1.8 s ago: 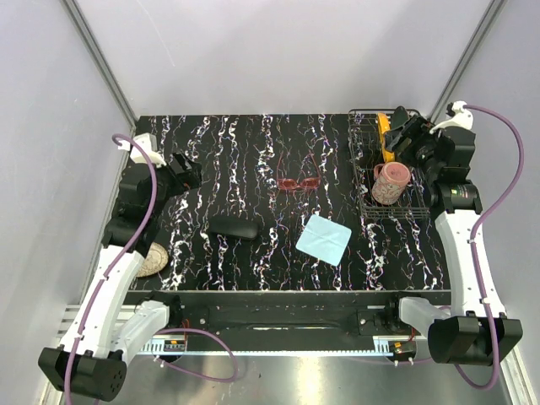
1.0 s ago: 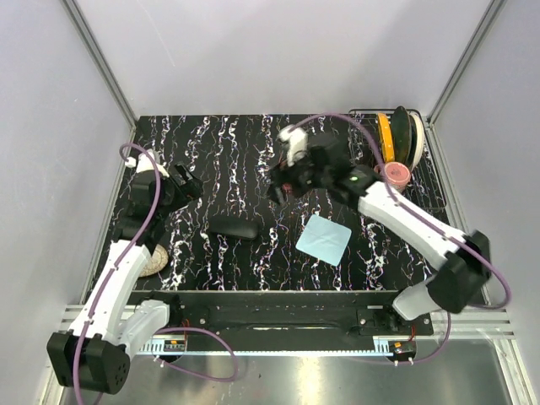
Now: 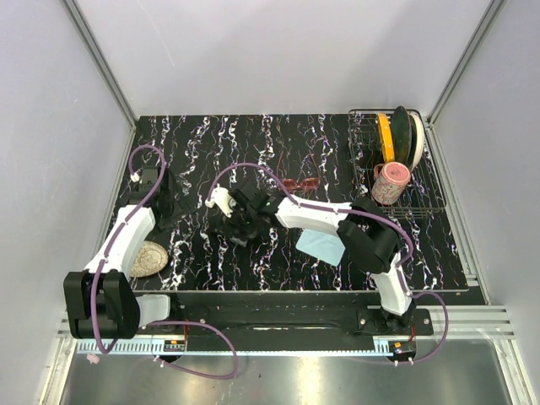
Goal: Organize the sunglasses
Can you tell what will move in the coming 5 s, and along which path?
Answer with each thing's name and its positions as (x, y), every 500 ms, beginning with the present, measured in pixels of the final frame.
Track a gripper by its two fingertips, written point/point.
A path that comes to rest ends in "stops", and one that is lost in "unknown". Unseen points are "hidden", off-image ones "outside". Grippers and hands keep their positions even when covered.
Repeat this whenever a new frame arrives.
black glasses case with tan lining: (234, 228) (234, 228) (237, 215) (244, 176) (243, 142) (238, 139) (240, 141) (244, 147) (249, 155) (252, 166) (250, 174)
robot's left gripper: (166, 229)/(191, 213) (167, 231)/(191, 215) (172, 229)/(195, 212) (190, 177)/(208, 164) (227, 135)/(236, 139) (233, 126)/(238, 135) (233, 132)/(237, 141) (232, 147)/(236, 154) (225, 144)/(238, 157) (225, 157)/(227, 158) (226, 170)/(227, 170)
robot's right gripper: (234, 239)/(243, 215) (235, 237)/(242, 218) (235, 235)/(243, 220) (246, 174)/(259, 169) (241, 151)/(250, 147) (237, 147)/(240, 146) (243, 148)/(243, 147) (255, 134)/(252, 136) (254, 143)/(255, 144) (255, 155)/(259, 154) (258, 158)/(275, 157)

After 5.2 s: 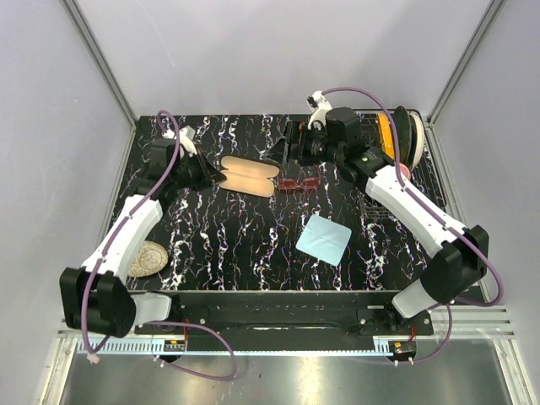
black glasses case with tan lining: (249, 176) (242, 188) (241, 190) stops
robot's left gripper: (224, 177)/(224, 177) (220, 192)/(221, 192) (217, 197)/(222, 194) (207, 208)/(221, 201) (219, 187)/(239, 182) (284, 202)/(300, 205) (301, 212)/(313, 215) (311, 213)/(318, 215) (314, 217)/(318, 218) (314, 215)/(314, 215) (299, 213)/(299, 213)
robot's right gripper: (267, 155)/(288, 154) (284, 175)/(309, 174) (291, 193)/(316, 192) (300, 204)/(326, 204) (332, 217)/(348, 221) (350, 228)/(360, 231) (349, 223)/(358, 225) (350, 224)/(356, 225) (350, 224)/(356, 226) (346, 224)/(353, 225) (335, 223)/(343, 224)

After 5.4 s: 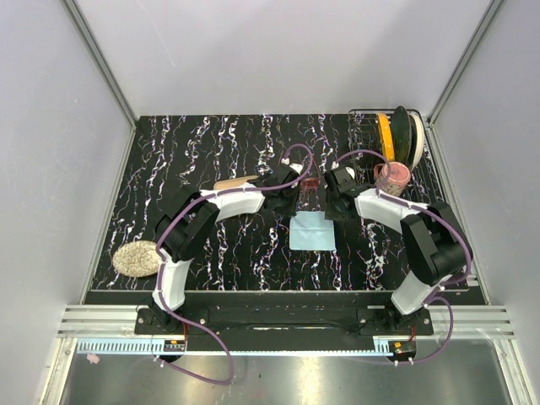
robot's left gripper: (294, 213)/(294, 213) (293, 213)/(293, 213) (292, 212)/(292, 212) (293, 212)/(293, 212) (296, 214)/(296, 214) (294, 220)/(294, 220) (294, 226)/(294, 226) (295, 231)/(295, 231) (296, 234)/(296, 234) (296, 235)/(296, 235) (289, 232)/(298, 237)
robot's right gripper: (329, 217)/(337, 218) (329, 212)/(333, 212) (329, 211)/(330, 211) (329, 208)/(329, 208) (330, 217)/(330, 217) (330, 219)/(330, 219) (331, 222)/(331, 222) (331, 226)/(331, 226) (332, 228)/(332, 228) (332, 230)/(332, 230) (331, 234)/(340, 235)

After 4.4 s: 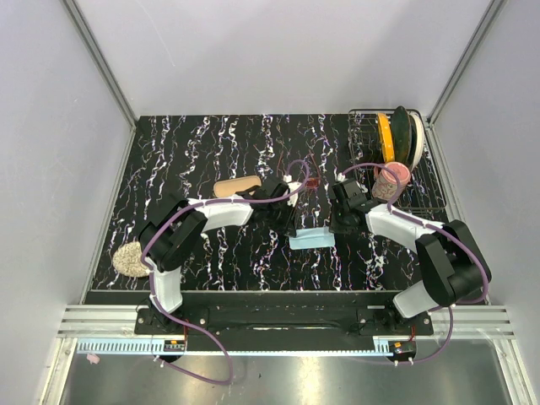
robot's left gripper: (296, 235)/(296, 235) (289, 232)/(298, 236) (299, 224)/(301, 225) (303, 226)/(304, 226) (302, 230)/(303, 230) (302, 229)/(304, 230) (298, 220)/(300, 220) (300, 229)/(301, 229) (295, 231)/(295, 231) stops
robot's right gripper: (332, 229)/(332, 229) (330, 234)/(339, 235) (324, 226)/(327, 226) (315, 226)/(315, 226) (316, 233)/(316, 233) (318, 239)/(318, 239) (315, 231)/(316, 231) (309, 230)/(309, 230) (309, 228)/(309, 228) (317, 224)/(318, 225) (332, 226)/(333, 227)

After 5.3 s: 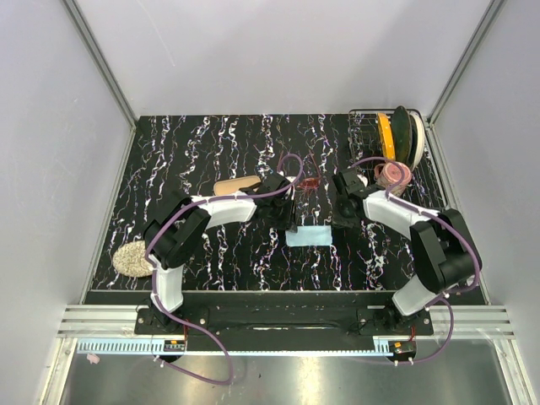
robot's left gripper: (293, 229)/(296, 230) (280, 227)/(294, 228) (275, 231)/(289, 230) (274, 231)/(287, 230) (275, 231)/(287, 230) (275, 231)/(286, 230) (278, 233)/(284, 233) stops
robot's right gripper: (337, 225)/(339, 225) (332, 226)/(340, 228) (322, 236)/(328, 237) (325, 233)/(330, 233) (322, 232)/(325, 232) stops

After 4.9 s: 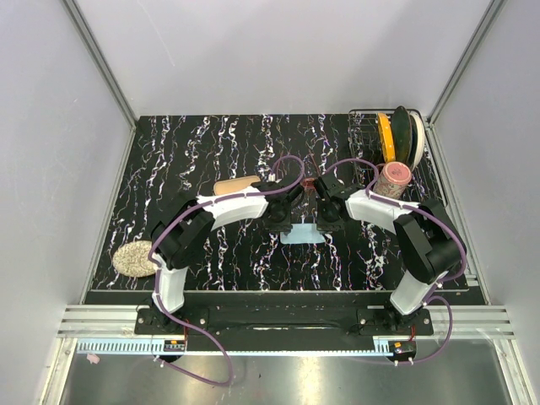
light blue cleaning cloth: (303, 234) (302, 233) (296, 225) (288, 212) (279, 199) (252, 187) (246, 191) (241, 196) (239, 200) (241, 206) (240, 204)
robot's left gripper: (280, 234)/(286, 234) (281, 233)/(283, 233) (282, 232)/(282, 232) (277, 215)/(277, 215) (263, 201)/(263, 201) (235, 186)/(235, 186) (219, 188)/(219, 188) (221, 194)/(221, 194) (222, 199)/(222, 199) (221, 208)/(221, 208) (221, 205)/(221, 205)
robot's right gripper: (322, 232)/(322, 232) (321, 231)/(321, 231) (319, 231)/(319, 231) (308, 213)/(308, 213) (296, 193)/(296, 193) (271, 183)/(271, 183) (254, 187)/(254, 187) (254, 193)/(254, 193) (257, 197)/(257, 197) (260, 204)/(260, 204) (260, 204)/(260, 204)

